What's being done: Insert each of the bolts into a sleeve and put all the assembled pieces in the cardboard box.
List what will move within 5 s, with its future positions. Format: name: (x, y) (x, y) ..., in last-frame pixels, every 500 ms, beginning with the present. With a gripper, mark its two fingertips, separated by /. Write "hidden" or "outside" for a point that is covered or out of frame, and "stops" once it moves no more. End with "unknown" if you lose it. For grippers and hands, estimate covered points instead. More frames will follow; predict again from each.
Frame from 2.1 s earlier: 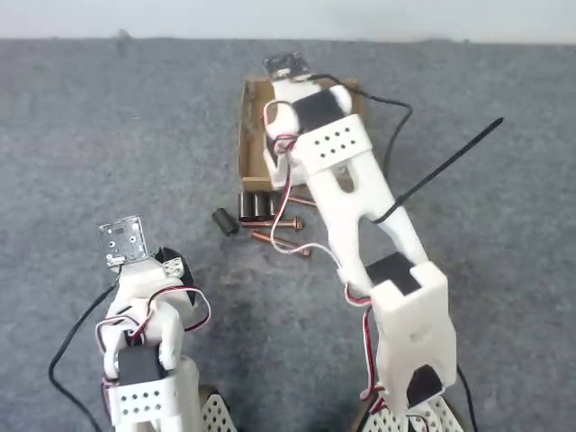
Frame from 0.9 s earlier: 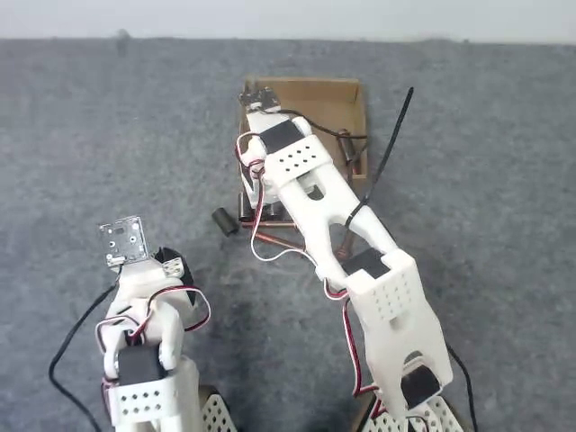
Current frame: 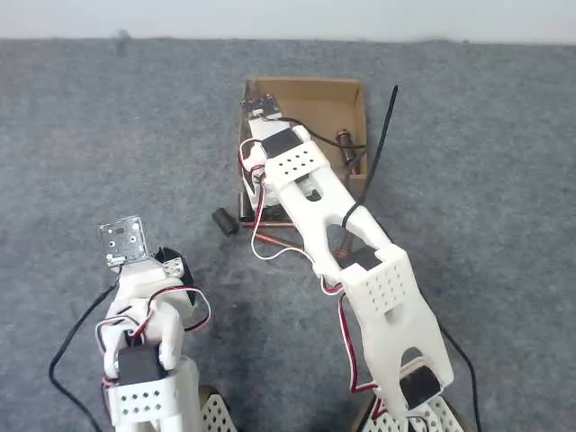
black sleeve: (275, 204) (274, 206) (286, 217) (330, 211) (352, 221) (377, 241) (405, 260) (419, 269) (421, 273) stops
right gripper: (267, 211)/(285, 203) (266, 212)/(282, 204) (279, 220)/(294, 213) (322, 213)/(338, 209) (344, 222)/(360, 218) (369, 241)/(385, 239) (397, 259)/(413, 259) (411, 267)/(427, 268) (412, 270)/(429, 271) stops

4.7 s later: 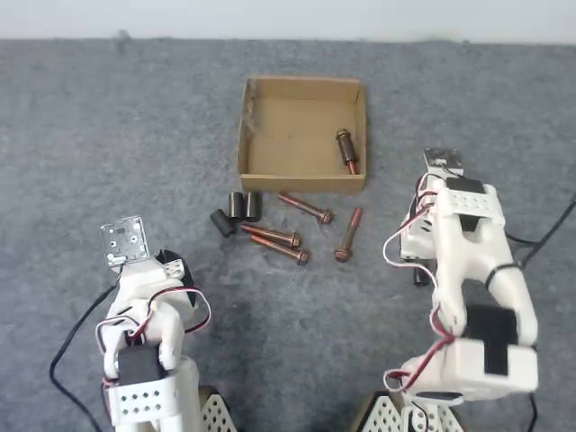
black sleeve: (421, 274) (421, 274) (419, 274) (424, 287) (436, 294) stops
left gripper: (159, 255)/(166, 252) (159, 255)/(166, 252) (159, 255)/(166, 252) (159, 255)/(166, 252) (154, 239)/(160, 237) (183, 230)/(193, 227) (211, 221)/(225, 217) (261, 220)/(279, 217) (316, 231)/(338, 228) (334, 239)/(357, 236) (336, 243)/(356, 246)
right gripper: (413, 271)/(429, 272) (413, 271)/(429, 272) (411, 272)/(428, 272) (416, 283)/(432, 285) (428, 290)/(444, 293) stops

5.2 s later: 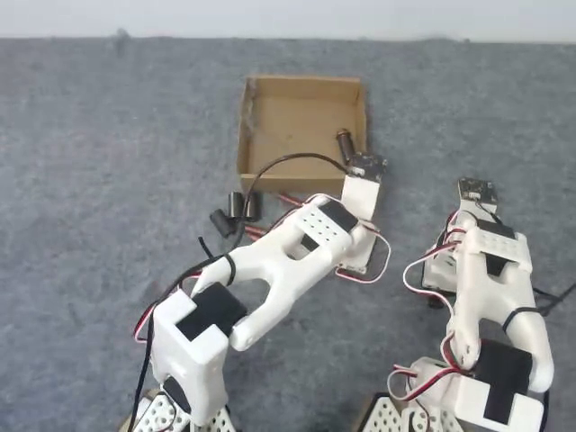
copper bolt: hidden hidden (357, 247) (357, 247) (358, 247) (358, 247) (351, 239) (352, 237) (352, 237) (353, 236) (341, 244)
left gripper: (337, 245)/(355, 250) (338, 241)/(350, 252) (340, 238)/(345, 254) (336, 240)/(347, 254) (337, 254)/(354, 257) (337, 252)/(355, 252) (330, 242)/(349, 239) (333, 238)/(353, 230) (330, 241)/(358, 227) (330, 241)/(357, 229) (335, 239)/(347, 236)

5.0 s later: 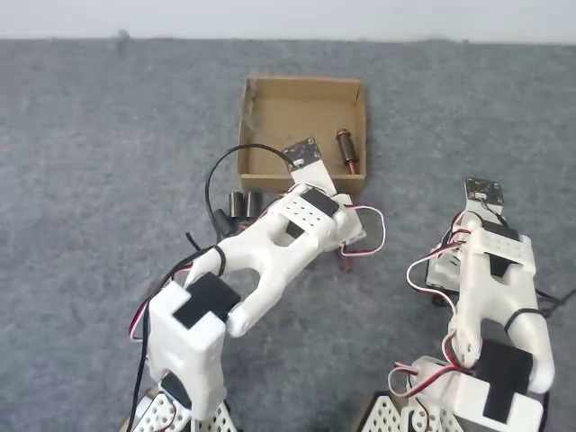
copper bolt: (341, 244) (338, 261) (339, 265) (339, 266) (339, 266) (337, 266) (337, 266) (327, 271) (303, 267) (255, 271) (207, 274)
left gripper: (335, 239)/(347, 236) (335, 248)/(347, 249) (335, 251)/(357, 254) (334, 250)/(358, 252) (332, 248)/(356, 249) (334, 247)/(347, 248) (335, 247)/(347, 249) (324, 254)/(336, 256) (298, 254)/(310, 255) (248, 260)/(260, 259) (199, 266)/(211, 263)
right gripper: (432, 291)/(447, 293) (432, 291)/(447, 293) (432, 291)/(447, 293) (432, 291)/(447, 293) (432, 291)/(447, 293) (432, 291)/(447, 293) (432, 291)/(447, 293) (432, 291)/(447, 293) (429, 273)/(445, 276) (422, 230)/(438, 231) (414, 186)/(431, 186)

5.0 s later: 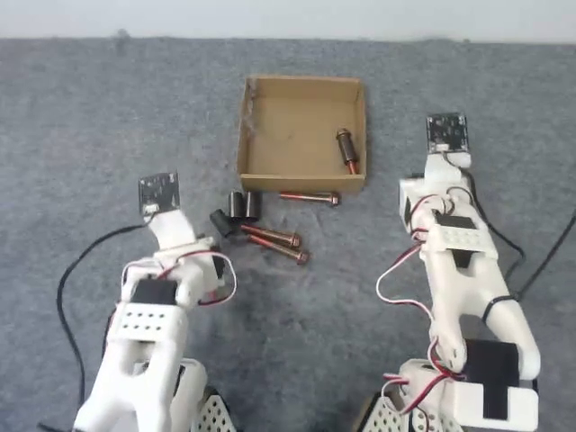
black sleeve: hidden (412, 131) (395, 118) (375, 160) (355, 195) (349, 202) (346, 205) (343, 207) (341, 212) (340, 213) hidden
copper bolt: (207, 274) (200, 252) (198, 242) (198, 242) (198, 242) (192, 228) (208, 177) (259, 142) (319, 147) (341, 153) (346, 156)
left gripper: (199, 266)/(211, 263) (193, 247)/(204, 243) (191, 241)/(203, 238) (191, 241)/(203, 238) (191, 241)/(203, 238) (184, 227)/(196, 223) (202, 176)/(214, 174) (253, 142)/(267, 141) (313, 147)/(326, 149) (335, 153)/(348, 156) (340, 155)/(353, 159)
right gripper: (414, 186)/(431, 186) (403, 127)/(421, 126) (386, 112)/(406, 111) (366, 156)/(386, 153) (346, 192)/(366, 188) (340, 199)/(360, 194) (337, 202)/(357, 197) (334, 204)/(354, 200) (333, 209)/(353, 204) stops

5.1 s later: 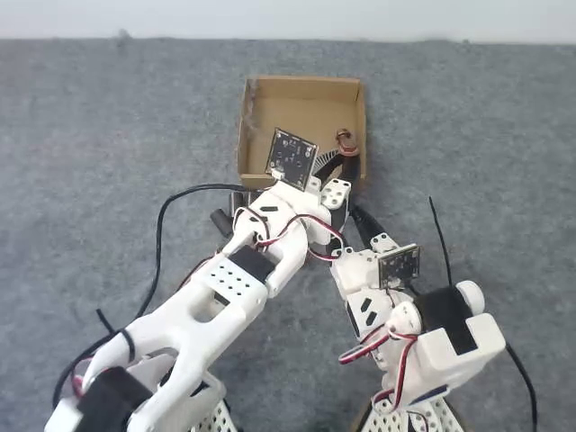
copper bolt: (347, 157) (342, 169) (340, 180) (336, 192) (336, 197) (339, 196) (341, 197) (341, 199) (342, 204) (344, 207) (346, 210)
left gripper: (341, 156)/(355, 159) (336, 168)/(349, 172) (334, 180)/(347, 183) (330, 192)/(343, 196) (330, 197)/(343, 201) (332, 196)/(346, 201) (331, 193)/(350, 201) (329, 194)/(350, 202) (322, 201)/(346, 211) (307, 205)/(332, 213) (295, 209)/(321, 215)

